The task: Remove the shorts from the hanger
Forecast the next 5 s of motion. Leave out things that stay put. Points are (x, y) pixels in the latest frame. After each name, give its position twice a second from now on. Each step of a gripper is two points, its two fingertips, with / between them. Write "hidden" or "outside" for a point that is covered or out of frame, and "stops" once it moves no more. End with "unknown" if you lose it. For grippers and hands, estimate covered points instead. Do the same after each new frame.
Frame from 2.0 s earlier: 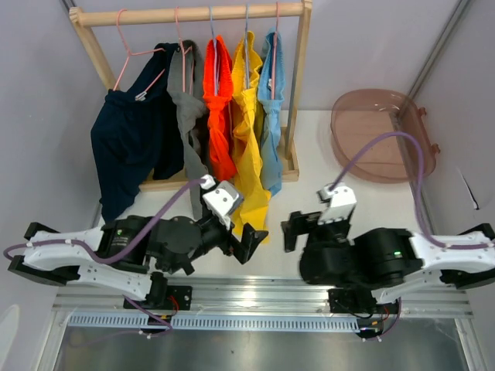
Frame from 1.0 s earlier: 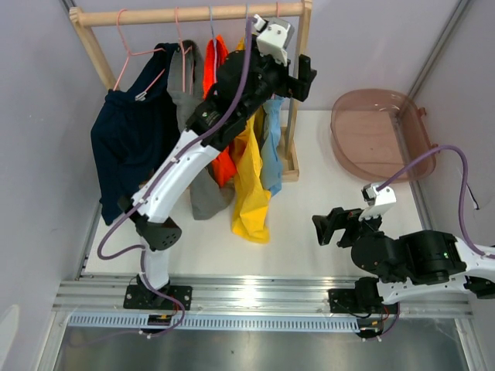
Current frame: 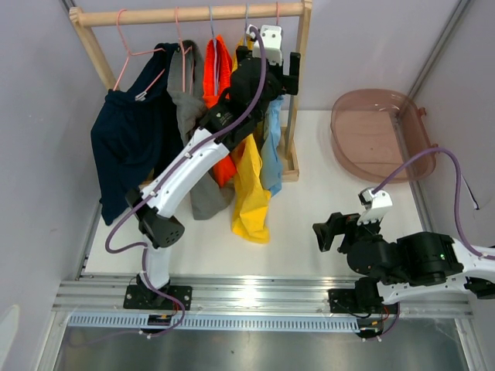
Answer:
light blue shorts: (271, 116) (271, 118) (271, 119) (257, 144) (234, 185) (221, 205) (230, 221) (229, 222) (236, 227) (243, 231) (259, 234)
pink wire hanger: (275, 60) (275, 60) (276, 61) (262, 89) (235, 136) (223, 161) (228, 175) (226, 168) (223, 147) (220, 126) (224, 101)
yellow shorts: (250, 143) (248, 144) (247, 147) (244, 147) (240, 145) stops
robot's left gripper: (261, 64)/(294, 68) (278, 80)/(285, 81) (274, 79)/(274, 79) (254, 72)/(254, 72) (221, 164)/(221, 164) (208, 191)/(208, 191) (206, 209)/(206, 209) (205, 201)/(205, 201) (205, 193)/(205, 193) (204, 181)/(204, 181) (222, 144)/(222, 144)
robot's right gripper: (315, 224)/(345, 219) (314, 226)/(345, 221) (313, 228)/(343, 223) (309, 227)/(340, 221) (318, 199)/(351, 190) (302, 184)/(336, 166) (290, 169)/(314, 150) (294, 186)/(295, 186) (343, 165)/(344, 165) (379, 155)/(380, 155) (313, 201)/(314, 200)

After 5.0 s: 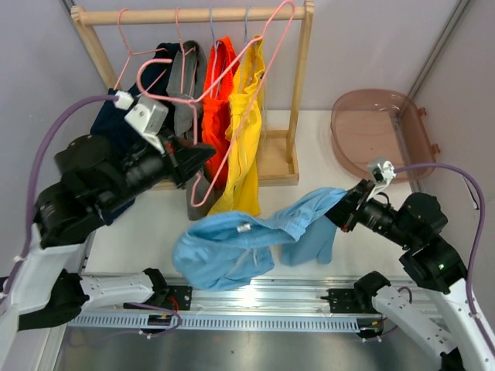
light blue shorts: (254, 239) (359, 137) (393, 108) (377, 136) (373, 144) stops
pink wire hanger: (223, 99) (249, 146) (253, 157) (255, 146) (251, 117) (268, 85) (282, 72) (278, 57) (282, 57) (281, 62) (274, 64)
robot's left gripper: (217, 148)/(217, 148) (256, 161)/(256, 161) (225, 206)/(225, 206) (247, 183)/(247, 183) (241, 144)/(241, 144) (261, 108)/(261, 108) (287, 88)/(287, 88) (284, 69)/(284, 69) (286, 69)/(297, 69) (269, 89)/(297, 91) (210, 68)/(243, 76)
robot's right gripper: (314, 200)/(315, 200) (389, 62)/(391, 62) (459, 28)/(460, 29) (387, 118)/(414, 131) (391, 129)/(420, 141) (370, 167)/(397, 176) (366, 178)/(393, 186) (357, 187)/(383, 194) (352, 189)/(376, 197) (354, 190)/(378, 197) (356, 196)/(381, 202)

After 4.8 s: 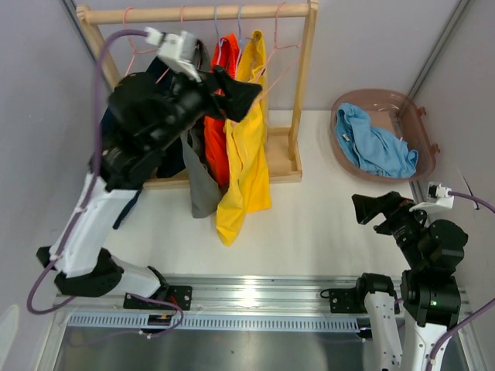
yellow shorts: (245, 144) (245, 144) (245, 144) (245, 144) (247, 142) (243, 140) (233, 154) (223, 192) (219, 217) (215, 220) (215, 224)
blue wire hanger: (243, 58) (243, 58) (243, 58) (243, 58) (245, 58) (240, 55) (223, 75) (224, 131) (236, 168) (233, 170) (231, 172)
robot's left gripper: (229, 77)/(260, 86) (229, 73)/(262, 79) (226, 71)/(258, 75) (231, 75)/(253, 78) (245, 81)/(246, 81) (237, 77)/(237, 77) (219, 95)/(219, 95) (197, 162)/(197, 162) (210, 201)/(210, 201) (200, 200)/(200, 200) (195, 207)/(195, 207)
robot's right gripper: (356, 194)/(380, 201) (357, 198)/(382, 205) (356, 201)/(381, 208) (355, 202)/(380, 209) (354, 204)/(379, 211) (354, 203)/(379, 210) (354, 203)/(379, 209) (333, 200)/(352, 191) (310, 198)/(325, 186) (296, 190)/(318, 178) (304, 165)/(330, 156)

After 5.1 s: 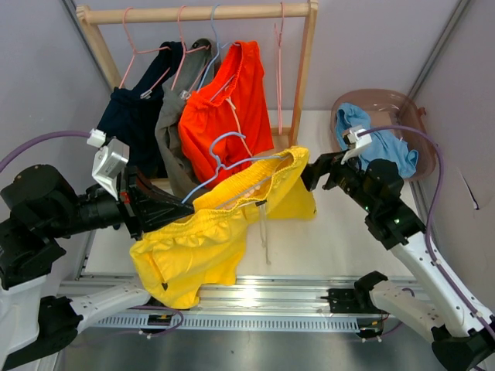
yellow shorts: (217, 226) (221, 226) (261, 212) (269, 218) (268, 246) (353, 230) (374, 181) (396, 106) (379, 131) (383, 131) (384, 131)
blue wire hanger: (232, 174) (234, 172) (243, 157) (231, 132) (235, 96) (214, 109) (239, 92) (243, 97) (250, 82) (250, 68) (251, 65)
robot's left gripper: (196, 207)/(196, 207) (198, 203)/(198, 203) (205, 194)/(205, 194) (200, 190)/(200, 190) (220, 132)/(220, 132) (193, 151)/(193, 151) (236, 108)/(236, 108) (235, 117)/(235, 117) (250, 97)/(250, 97) (250, 80)/(250, 80) (255, 75)/(256, 75)
robot's right gripper: (297, 166)/(321, 156) (315, 168)/(315, 168) (365, 162)/(365, 162) (372, 167)/(372, 167) (323, 192)/(323, 192) (395, 163)/(395, 163) (419, 94)/(420, 94) outside (371, 124)/(395, 134) (325, 182)/(348, 178) (321, 196)/(344, 193)

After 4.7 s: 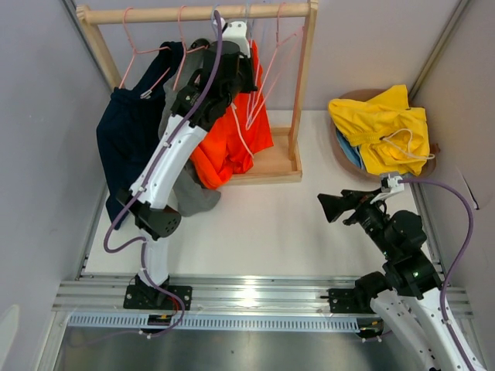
orange shorts: (227, 114) (227, 114) (227, 114) (227, 114) (227, 114) (227, 114) (227, 114) (228, 115) (223, 120) (209, 147) (198, 184)
blue wire hanger: (217, 60) (217, 60) (217, 60) (217, 60) (217, 60) (217, 60) (217, 60) (216, 60) (211, 63) (201, 80) (197, 116)
robot's left gripper: (253, 73)/(253, 73) (249, 81)/(266, 82) (240, 87)/(270, 89) (197, 115)/(229, 123) (167, 109)/(202, 114) (190, 79)/(224, 84) (200, 74)/(229, 78) (210, 78)/(211, 78) (211, 80)/(211, 80) (184, 86)/(184, 86) (193, 140)/(193, 140)
robot's right gripper: (320, 194)/(343, 190) (324, 199)/(346, 196) (332, 206)/(354, 202) (337, 206)/(360, 204) (345, 199)/(370, 204) (345, 200)/(370, 205) (345, 200)/(370, 205) (344, 201)/(369, 205) (344, 201)/(369, 205) (344, 201)/(369, 205) (329, 199)/(352, 196)

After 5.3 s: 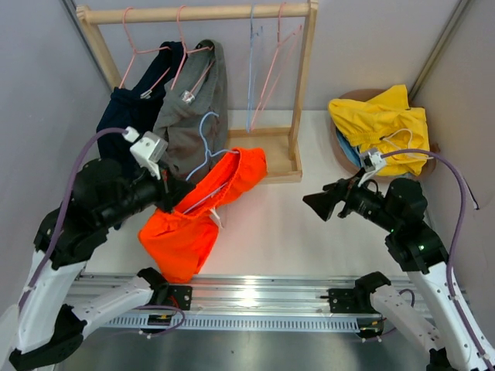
orange shorts: (198, 213) (185, 219) (196, 227) (202, 227) (225, 221) (245, 227) (272, 230) (402, 133) (397, 142) (397, 151) (402, 148)
blue wire hanger: (206, 165) (195, 172) (198, 177) (197, 178) (212, 167) (190, 137) (181, 126) (182, 142) (200, 145) (219, 101) (222, 81)
robot's left gripper: (195, 184)/(195, 184) (179, 194)/(179, 194) (180, 203)/(180, 203) (177, 202)/(177, 202) (177, 197)/(177, 197) (172, 195)/(172, 195) (180, 159)/(180, 159) (176, 171)/(176, 171) (194, 172)/(194, 172) (217, 117)/(217, 117) (217, 93)/(217, 93)
robot's right gripper: (304, 197)/(323, 187) (283, 209)/(302, 193) (271, 179)/(294, 162) (279, 179)/(280, 179) (330, 160)/(330, 160) (339, 169)/(339, 169) (329, 177)/(329, 177) (459, 16)/(459, 16) (402, 99)/(410, 103) (368, 109)/(393, 121) (349, 167)/(376, 174)

